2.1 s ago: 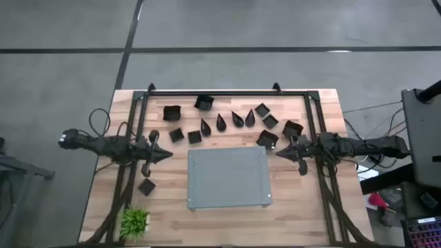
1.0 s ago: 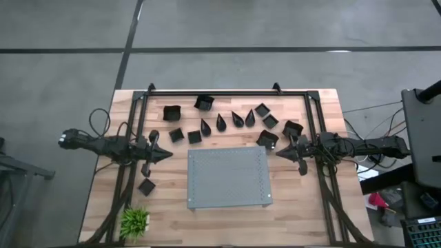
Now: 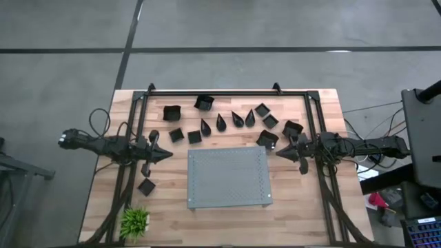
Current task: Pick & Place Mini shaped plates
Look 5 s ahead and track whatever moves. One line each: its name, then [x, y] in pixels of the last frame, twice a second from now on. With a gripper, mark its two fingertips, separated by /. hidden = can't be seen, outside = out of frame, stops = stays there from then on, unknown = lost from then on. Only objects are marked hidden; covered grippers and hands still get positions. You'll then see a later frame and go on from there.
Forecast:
robot's left gripper: [172, 156]/[172, 156] [172, 156]/[172, 156] [172, 154]/[172, 154] [170, 151]/[170, 151] [154, 126]/[154, 126] [145, 119]/[145, 119] stops
robot's right gripper: [276, 154]/[276, 154] [276, 145]/[276, 145] [279, 135]/[278, 135] [295, 133]/[299, 134] [294, 134]/[297, 136] [287, 136]/[290, 137] [288, 140]/[290, 138] [288, 143]/[290, 139] [289, 142]/[291, 139] stops

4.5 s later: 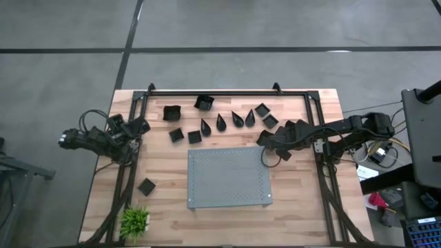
black wavy square dish: [293, 130] [293, 130] [293, 130] [291, 130] [286, 127] [279, 122] [267, 136] [254, 159] [251, 166] [248, 173] [247, 174]
robot's right gripper: [290, 138]/[290, 138] [290, 139]/[290, 139] [289, 140]/[293, 134] [290, 139]/[294, 135] [291, 137]/[291, 137] [283, 127]/[283, 127] [263, 141]/[263, 141] [258, 169]/[258, 169] [253, 183]/[253, 183] [253, 184]/[253, 183] [254, 181]/[255, 174]

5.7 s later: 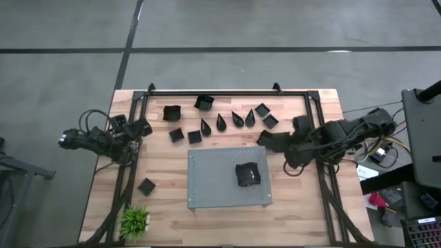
black wavy square dish: [267, 140] [267, 140] [267, 140] [267, 140] [267, 140] [267, 140] [269, 140] [271, 137] [271, 129] [265, 133] [251, 154]
robot's right gripper: [280, 137]/[286, 137] [278, 142]/[282, 143] [279, 145]/[283, 148] [277, 145]/[279, 148] [275, 142]/[278, 145] [274, 140]/[276, 143] [276, 142]/[277, 143] [274, 140]/[274, 140] [284, 125]/[284, 125] [267, 127]/[267, 127] [257, 152]/[257, 152]

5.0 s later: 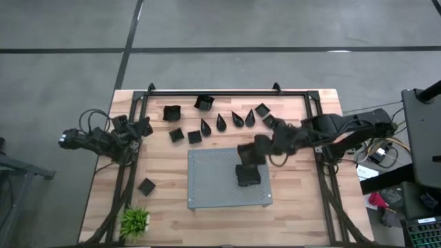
black wavy square dish: [251, 154] [246, 172] [246, 174] stops
robot's left gripper: [151, 120]/[151, 120] [151, 120]/[151, 120] [151, 120]/[151, 120] [151, 120]/[151, 120] [151, 120]/[151, 120] [151, 117]/[151, 117] [167, 126]/[165, 125] [172, 134]/[174, 134] [174, 122]/[178, 121] [167, 105]/[171, 104] [163, 108]/[167, 107]
robot's right gripper: [257, 152]/[257, 152] [253, 170]/[253, 170] [256, 168]/[256, 168] [254, 168]/[254, 168] [253, 168]/[255, 168] [252, 157]/[257, 156] [248, 139]/[253, 139] [248, 127]/[251, 127] [250, 124]/[253, 123] [261, 112]/[263, 111] [261, 111]/[263, 110]

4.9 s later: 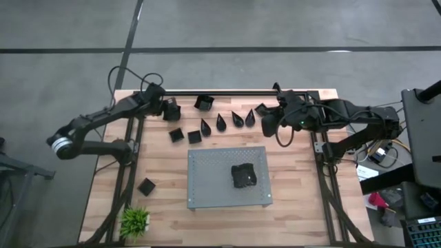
black wavy square dish: [172, 113] [172, 113] [172, 113] [174, 114] [177, 103] [181, 90] [192, 92] [197, 88] [197, 84] [201, 88] [204, 90]
robot's left gripper: [164, 108]/[168, 107] [162, 110]/[166, 110] [162, 114]/[166, 114] [167, 113]/[167, 113] [169, 104]/[169, 104] [173, 90]/[173, 90] [184, 92]/[184, 92] [189, 85]/[189, 85] [188, 81]/[188, 81] [193, 84]/[193, 84] [194, 85]/[194, 85]
robot's right gripper: [261, 112]/[263, 110] [261, 111]/[263, 109] [261, 111]/[263, 109] [260, 108]/[262, 107] [259, 102]/[260, 101] [247, 100]/[250, 99] [223, 97]/[230, 97] [209, 100]/[215, 98] [209, 91]/[215, 90] [210, 89]/[216, 88] [212, 88]/[216, 87]

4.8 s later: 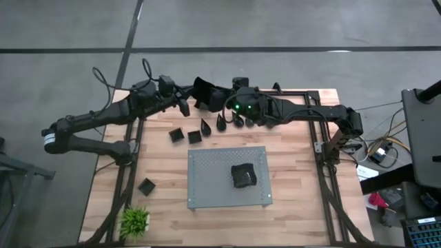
black wavy square dish: [203, 90] [205, 89] [207, 88] [214, 95] [229, 131] [242, 161] [243, 172] [242, 173] [241, 174] stops
robot's right gripper: [211, 88]/[216, 87] [213, 88]/[215, 87] [215, 84]/[215, 84] [222, 89]/[222, 89] [236, 130]/[236, 130] [250, 157]/[250, 157] [249, 167]/[249, 167] [249, 168]/[249, 168] [249, 171]/[249, 171] [247, 172]/[251, 171] [246, 166]/[251, 165]

